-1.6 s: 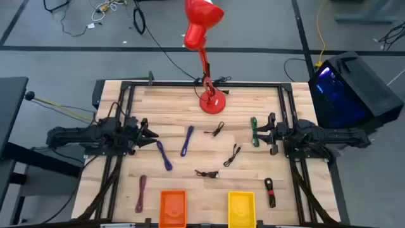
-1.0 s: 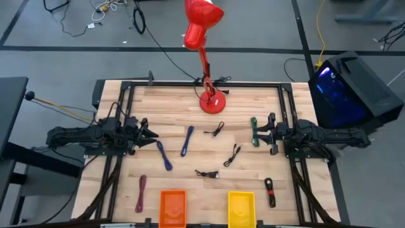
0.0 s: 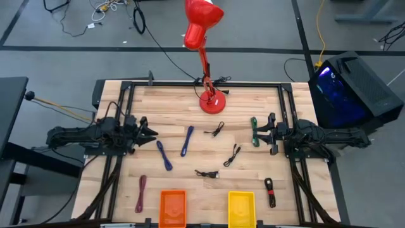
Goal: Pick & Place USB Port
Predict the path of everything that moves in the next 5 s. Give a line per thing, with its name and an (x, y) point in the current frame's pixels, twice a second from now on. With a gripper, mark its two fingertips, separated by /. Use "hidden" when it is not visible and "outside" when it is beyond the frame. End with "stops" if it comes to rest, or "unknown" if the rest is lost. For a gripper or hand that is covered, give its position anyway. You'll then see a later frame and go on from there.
green coiled cable: (255, 132) (255, 132) (255, 132) (255, 132) (255, 132) (255, 132) (255, 132) (254, 130) (244, 125) (216, 134) (216, 175)
robot's left gripper: (158, 133)/(156, 138) (158, 126)/(157, 130) (161, 120)/(161, 123) (163, 119)/(164, 123) (165, 123)/(166, 127) (165, 123)/(166, 127) (165, 123)/(166, 127) (165, 124)/(166, 127) (165, 122)/(166, 125) (165, 122)/(166, 126) (166, 127)/(166, 130)
robot's right gripper: (253, 135)/(253, 130) (256, 125)/(257, 121) (264, 106)/(266, 102) (252, 125)/(254, 121) (251, 135)/(253, 132) (252, 134)/(255, 130) (253, 134)/(257, 128) (252, 132)/(256, 128) (240, 118)/(241, 118) (211, 139)/(211, 139) (218, 179)/(218, 178)

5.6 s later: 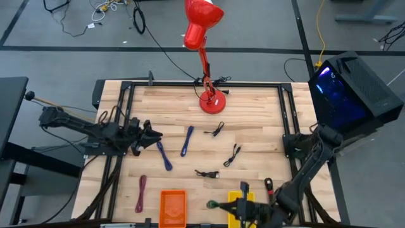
green coiled cable: (221, 206) (219, 212) (219, 211) (224, 207) (233, 202) (236, 203) (238, 204) stops
robot's left gripper: (163, 135)/(161, 139) (162, 143)/(160, 148) (174, 154)/(173, 160) stops
robot's right gripper: (220, 208)/(220, 208) (218, 212)/(218, 211) (220, 212)/(220, 211) (223, 208)/(224, 208) (232, 202)/(232, 202) (237, 203)/(237, 202) (237, 204)/(238, 203) (236, 204)/(239, 199) (235, 192)/(238, 187) (234, 152)/(236, 147) (224, 160)/(226, 151)

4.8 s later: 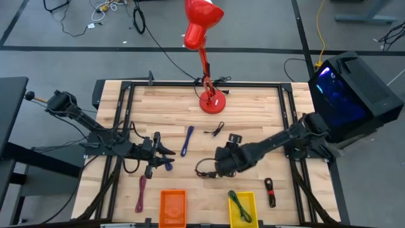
black USB cable: hidden hidden hidden hidden hidden hidden hidden hidden (203, 145) (198, 149) (195, 151)
robot's left gripper: (176, 154)/(175, 160) (176, 154)/(175, 160) (176, 153)/(175, 159) (176, 153)/(175, 159) (176, 153)/(175, 159) (176, 153)/(175, 159) (176, 153)/(175, 159) (176, 151)/(175, 157) (178, 145)/(177, 151) (193, 150)/(192, 157) (196, 152)/(195, 159)
robot's right gripper: (223, 156)/(225, 148) (226, 162)/(228, 153) (225, 159)/(226, 150) (223, 167)/(225, 157) (231, 167)/(233, 157) (231, 170)/(233, 161) (232, 165)/(232, 164) (225, 150)/(225, 150) (201, 144)/(201, 144) (190, 154)/(190, 154) (190, 156)/(190, 156)

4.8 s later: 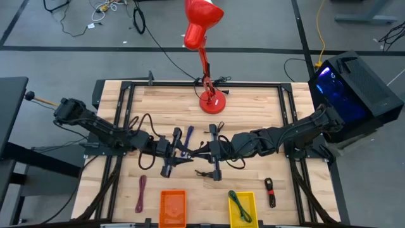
black USB cable: (195, 151) (194, 152) (194, 152) (194, 152) (194, 151) (195, 151) (196, 151) (192, 163) (184, 184) (176, 204) (172, 209)
robot's left gripper: (195, 153)/(193, 160) (197, 149)/(195, 156) (197, 148)/(195, 155) (196, 152)/(195, 159) (196, 156)/(194, 162) (196, 154)/(194, 159) (196, 155)/(195, 155) (193, 161)/(193, 161) (173, 188)/(173, 188) (177, 213)/(177, 213) (177, 212)/(177, 212)
robot's right gripper: (190, 155)/(190, 155) (190, 156)/(190, 156) (190, 157)/(190, 157) (190, 156)/(190, 156) (190, 155)/(190, 155) (188, 155)/(188, 155) (188, 155)/(188, 155) (195, 152)/(195, 144) (221, 132)/(223, 125) (222, 127)/(224, 121) (223, 128)/(225, 122)

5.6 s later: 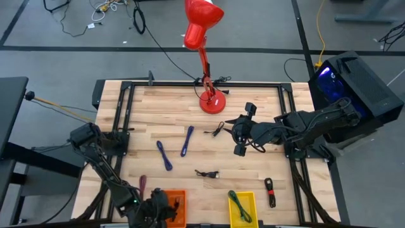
black USB cable: (207, 174) (207, 174) (207, 174) (207, 174) (207, 174) (207, 174) (208, 173) (208, 168) (209, 151) (210, 149) (211, 156)
robot's left gripper: (176, 211)/(177, 214) (175, 208)/(176, 214) (172, 204)/(173, 208) (174, 181)/(176, 186) (171, 171)/(172, 176) (171, 171)/(172, 176) (171, 171)/(172, 176) (171, 171)/(172, 176) (175, 164)/(177, 169) (195, 158)/(196, 164) (205, 155)/(206, 162)
robot's right gripper: (224, 129)/(225, 122) (224, 132)/(226, 126) (223, 134)/(224, 128) (217, 160)/(217, 155) (212, 170)/(212, 165) (216, 173)/(216, 168) (217, 175)/(217, 172) (217, 172)/(217, 172) (215, 148)/(215, 148) (213, 151)/(213, 151) (214, 157)/(214, 156)

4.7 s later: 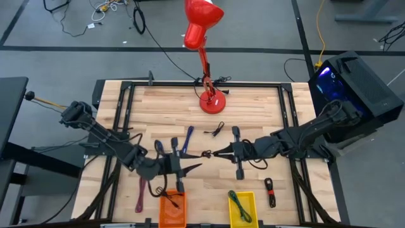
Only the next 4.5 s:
black USB cable: (211, 154) (211, 156) (209, 158) (196, 167) (178, 189) (171, 202) (169, 203) (173, 204) stops
robot's left gripper: (201, 158)/(202, 164) (208, 155)/(208, 161) (209, 155)/(209, 156) (198, 165)/(198, 166) (176, 191)/(176, 192) (173, 208)/(173, 208) (170, 205)/(170, 206) (170, 206)/(172, 209) (171, 199)/(173, 204) (144, 191)/(147, 194)
robot's right gripper: (214, 155)/(214, 154) (213, 157)/(213, 157) (213, 157)/(213, 157) (217, 149)/(218, 145) (231, 135)/(232, 132) stops

